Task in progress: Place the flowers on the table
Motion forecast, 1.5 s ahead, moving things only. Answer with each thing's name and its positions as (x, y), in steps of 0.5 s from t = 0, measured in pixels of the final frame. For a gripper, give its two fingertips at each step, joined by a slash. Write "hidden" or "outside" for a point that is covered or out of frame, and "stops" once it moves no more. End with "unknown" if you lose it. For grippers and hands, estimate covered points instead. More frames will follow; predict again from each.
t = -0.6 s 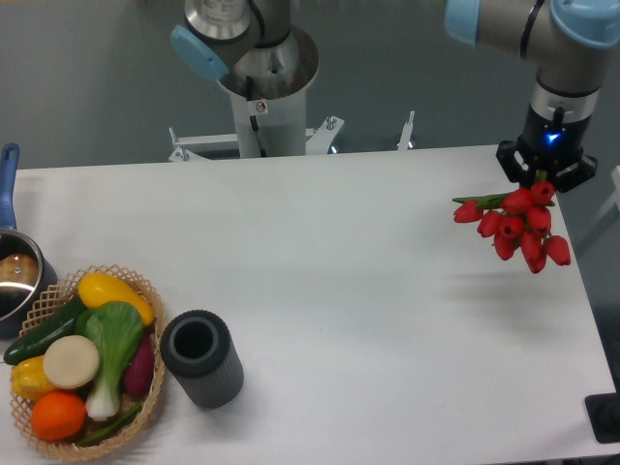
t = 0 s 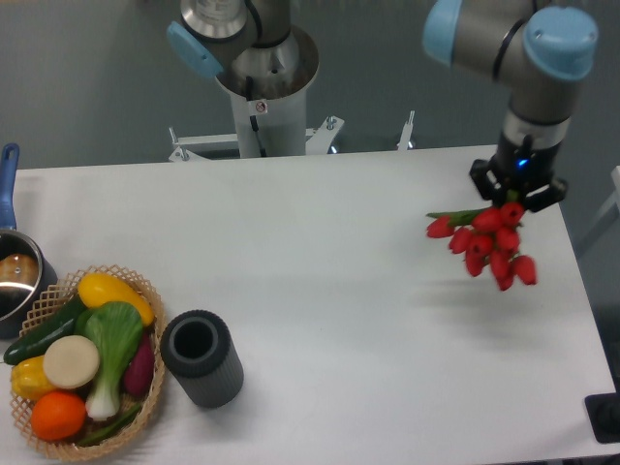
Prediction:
red tulip bouquet: (489, 238) (423, 293) (401, 314) (390, 331)
gripper: (511, 215)/(511, 215) (439, 271)/(436, 270) (428, 296)/(415, 292) (459, 295)/(404, 280)

